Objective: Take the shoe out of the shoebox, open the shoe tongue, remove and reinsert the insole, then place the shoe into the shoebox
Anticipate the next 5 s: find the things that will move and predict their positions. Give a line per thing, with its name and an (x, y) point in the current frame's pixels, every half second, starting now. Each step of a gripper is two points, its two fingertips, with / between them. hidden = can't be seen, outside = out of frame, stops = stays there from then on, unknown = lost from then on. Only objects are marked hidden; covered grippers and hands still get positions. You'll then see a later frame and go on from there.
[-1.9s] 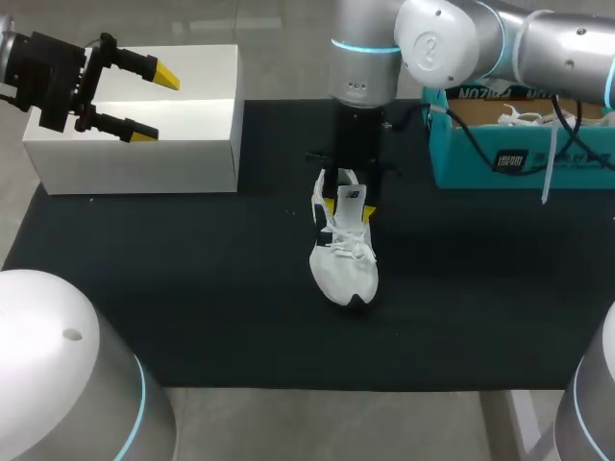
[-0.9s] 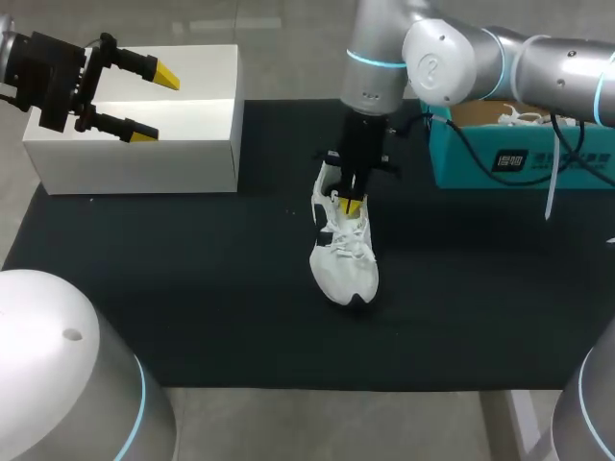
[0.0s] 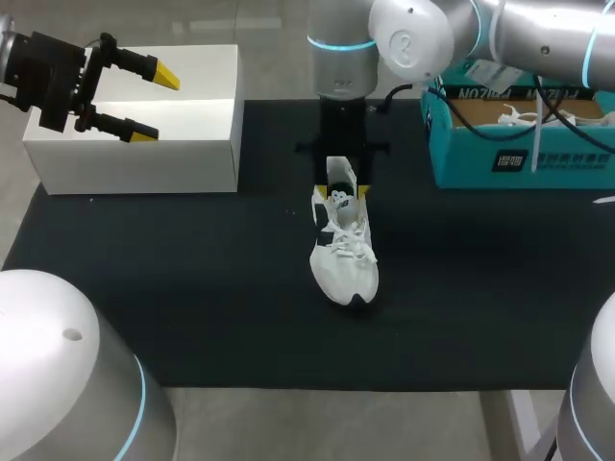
white sneaker with black accents: (344, 233) (344, 233) (344, 233) (344, 233) (344, 233) (344, 233) (344, 233) (345, 232) (359, 217) (374, 152) (387, 82)
right gripper: (326, 200)/(358, 199) (319, 192)/(372, 187) (328, 191)/(373, 166) (341, 199)/(370, 161) (355, 177)/(363, 148) (341, 173)/(345, 143) (340, 185)/(342, 158) (342, 187)/(342, 179) (342, 173)/(342, 164) (353, 102)/(352, 93) (362, 39)/(361, 31)

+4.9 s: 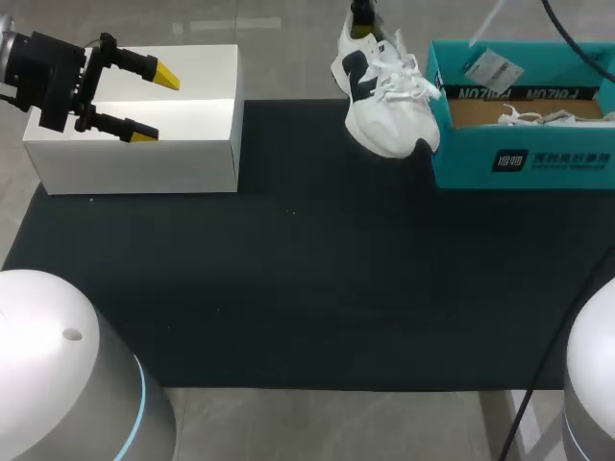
white sneaker with black accents: (385, 90) (391, 51) (391, 51) (392, 49) (476, 33) (560, 18) (577, 14) (590, 18) (607, 21) (611, 23) (590, 22)

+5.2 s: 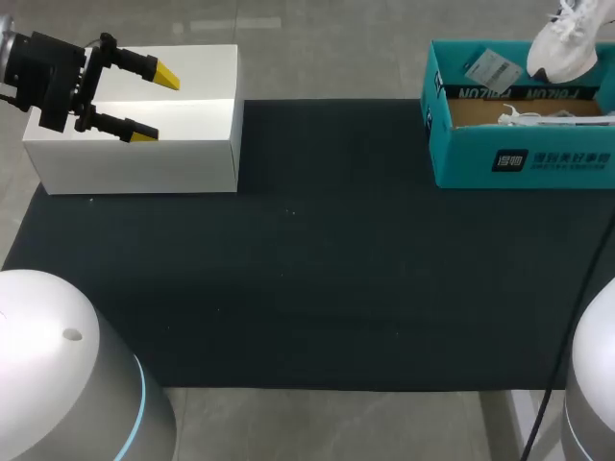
white sneaker with black accents: (577, 21) (557, 2) (553, 0) (550, 0) (549, 0) (543, 7) (540, 9) (537, 22) (538, 48) (536, 66) (533, 80)
right gripper: outside outside outside outside outside outside outside (603, 30)/(609, 32) (603, 52)/(610, 54) (599, 70)/(606, 72) (595, 82)/(606, 85)

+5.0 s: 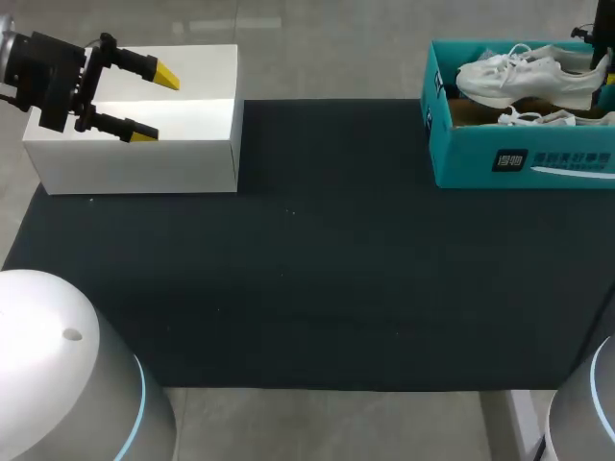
white sneaker with black accents: (533, 80) (528, 99) stops
left gripper: (179, 87)/(158, 139) (179, 87)/(158, 139) (179, 87)/(158, 139) (179, 87)/(158, 139) (179, 87)/(158, 139) (179, 87)/(158, 139) (179, 87)/(158, 139) (176, 83)/(155, 135) (188, 40)/(177, 103) (196, 33)/(186, 86) (202, 50)/(188, 81)
right gripper: (595, 82)/(606, 85) (589, 100)/(601, 102) (581, 113)/(598, 117) (573, 97)/(605, 106) (564, 80)/(612, 95) (561, 84)/(612, 99) (558, 79)/(610, 93) (552, 93)/(603, 108) (541, 117)/(595, 124) (537, 127)/(593, 131) (538, 128)/(595, 132)

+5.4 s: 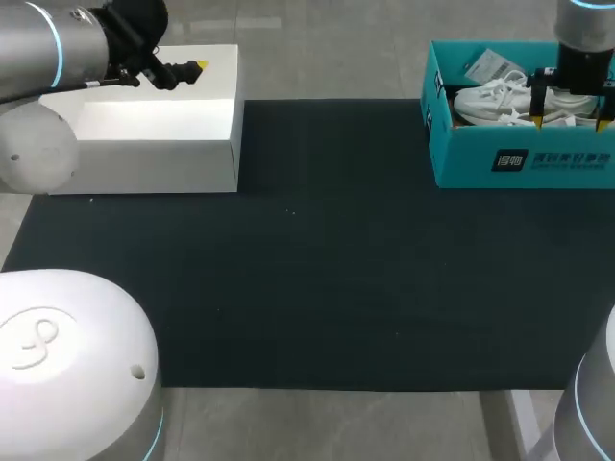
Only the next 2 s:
left gripper: (208, 63)/(189, 77) (205, 66)/(180, 63) (206, 96)/(157, 93) (200, 111)/(148, 111) (195, 126)/(140, 130)
right gripper: (539, 129)/(597, 133) (539, 129)/(597, 133) (540, 130)/(598, 134) (547, 138)/(605, 140) (553, 146)/(613, 147)

